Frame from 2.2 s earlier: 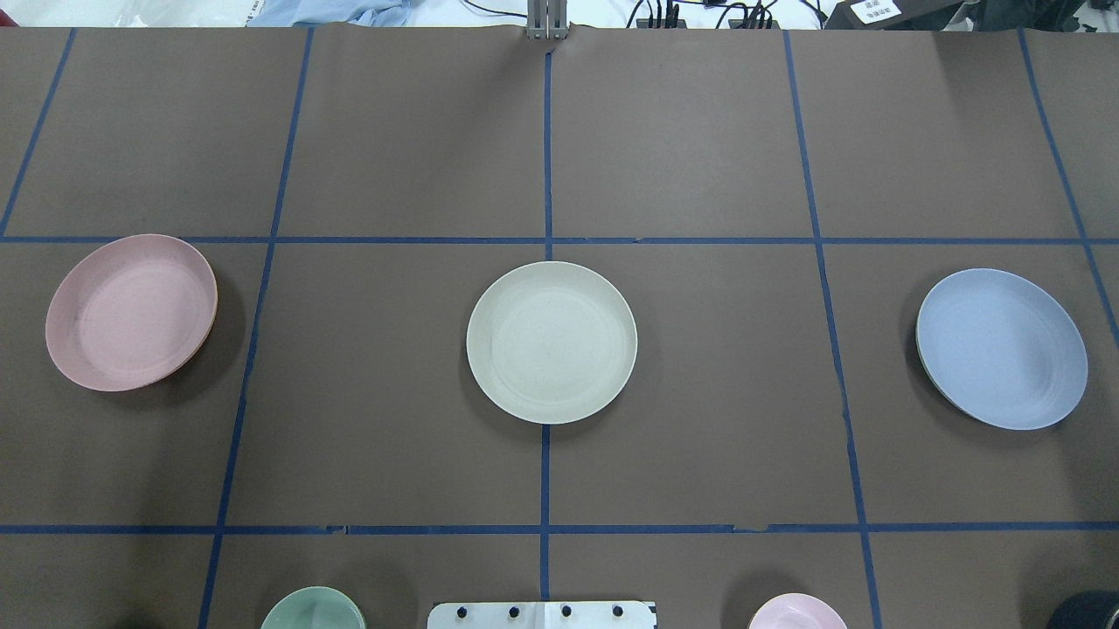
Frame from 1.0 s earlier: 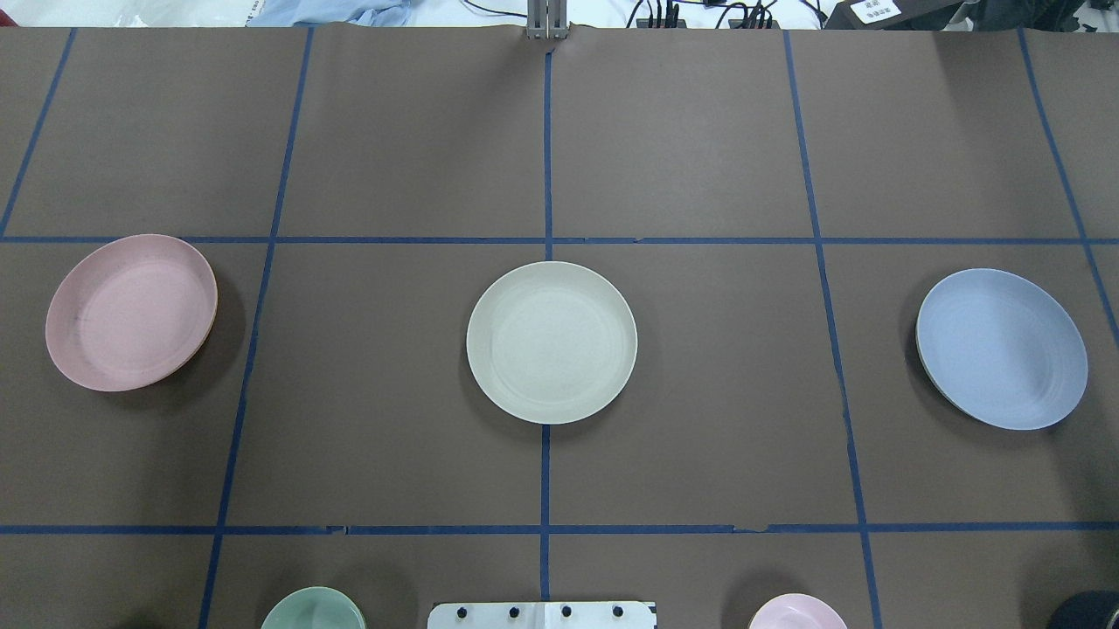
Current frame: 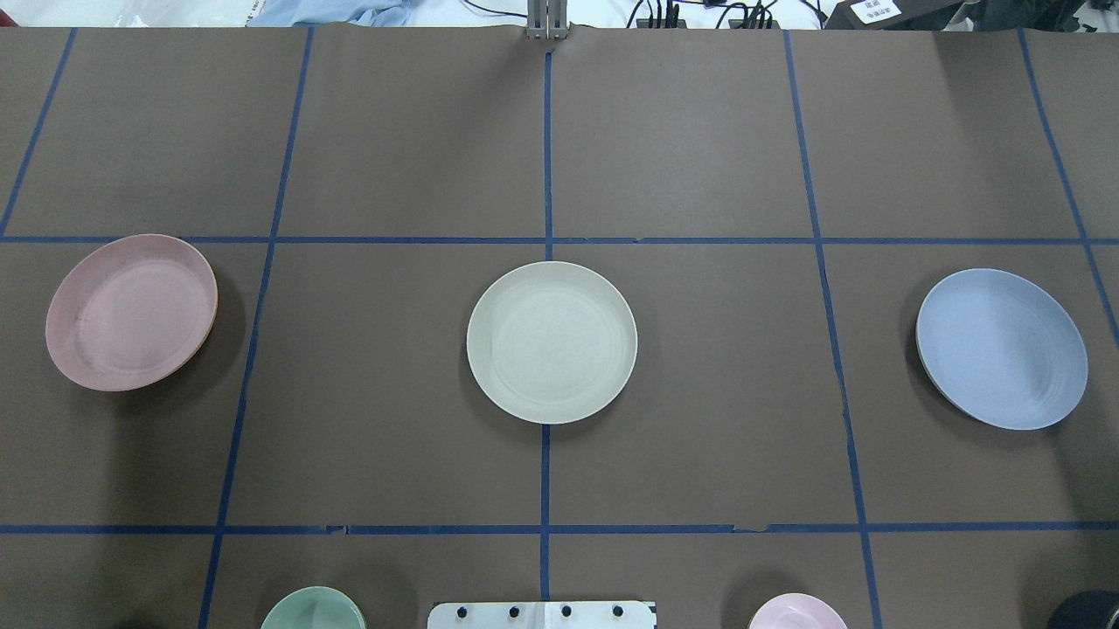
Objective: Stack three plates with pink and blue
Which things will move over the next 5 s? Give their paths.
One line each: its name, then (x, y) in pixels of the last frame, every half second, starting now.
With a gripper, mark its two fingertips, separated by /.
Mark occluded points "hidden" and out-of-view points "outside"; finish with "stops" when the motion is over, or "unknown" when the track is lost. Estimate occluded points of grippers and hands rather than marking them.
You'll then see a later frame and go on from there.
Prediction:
pink plate: (131, 313) (131, 313) (132, 313) (143, 319) (155, 338) (269, 330) (397, 323) (512, 320) (547, 330) (554, 336) (554, 339)
robot's left gripper: outside outside/(26, 279) (38, 306)/(77, 314) (65, 315)/(70, 316) (82, 312)/(84, 312) (105, 262)/(108, 262) (254, 254)/(257, 254) (427, 311)/(430, 311) (459, 322)/(461, 322) (469, 327)/(471, 327) (460, 325)/(487, 321)

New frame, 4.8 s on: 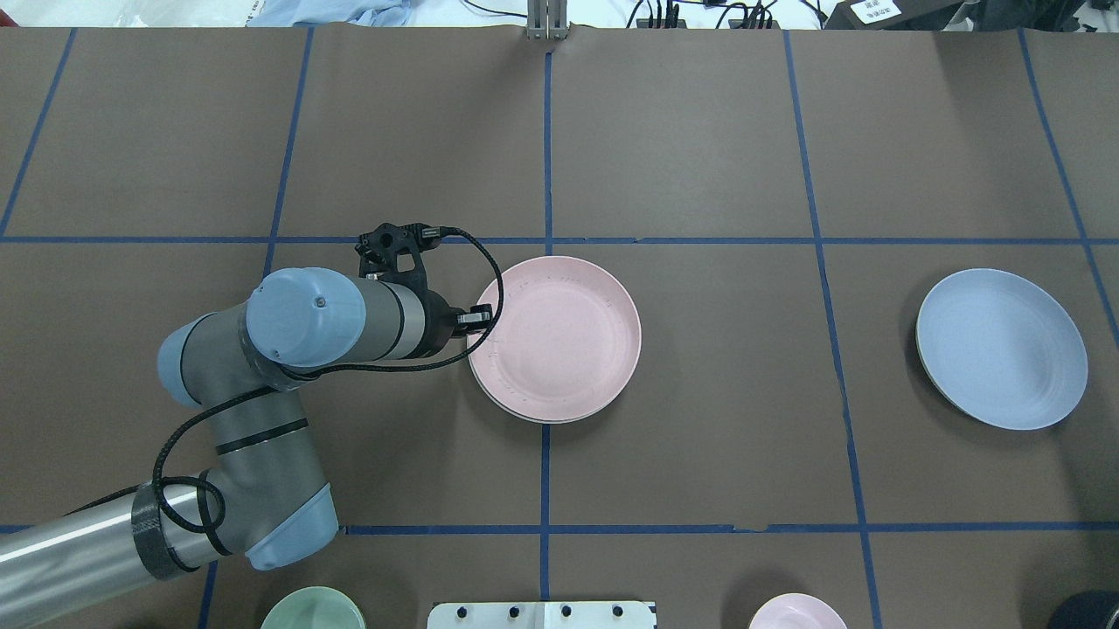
blue plate: (1002, 348) (1002, 348) (1002, 348) (1002, 348) (1002, 348) (1000, 348) (978, 352) (947, 342) (856, 259) (698, 241) (615, 277)
robot's left gripper: (468, 326)/(478, 325) (432, 318)/(487, 314) (281, 251)/(347, 273) (153, 197)/(216, 236) stops
robot's right gripper: outside outside outside (1110, 342)/outside (1072, 357)/(1117, 354) (1060, 359)/(1096, 357) (1058, 354)/(1066, 354) (1028, 336)/(1031, 336) (928, 262)/(930, 262) (773, 247)/(775, 248) (692, 280)/(695, 280)

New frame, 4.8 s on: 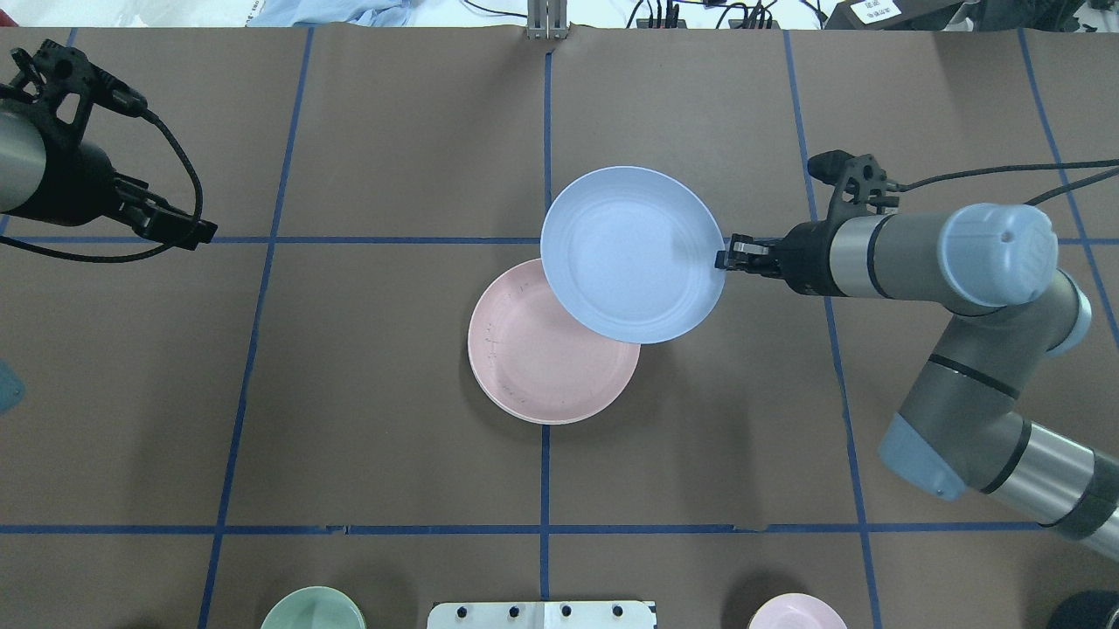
blue plate: (633, 253) (588, 311) (566, 331) (557, 336) stops
robot's left gripper: (147, 194)/(210, 233) (149, 195)/(213, 232) (149, 195)/(212, 232) (148, 196)/(211, 234) (147, 197)/(210, 234) (147, 198)/(210, 235) (125, 189)/(191, 225) (47, 162)/(117, 200) outside outside outside
robot's right gripper: (715, 262)/(717, 263) (672, 313)/(674, 313) (648, 331)/(651, 331) (638, 337)/(641, 337) (635, 331)/(638, 332) (614, 313)/(656, 318) (683, 238)/(753, 243) (895, 181)/(967, 165) outside outside outside

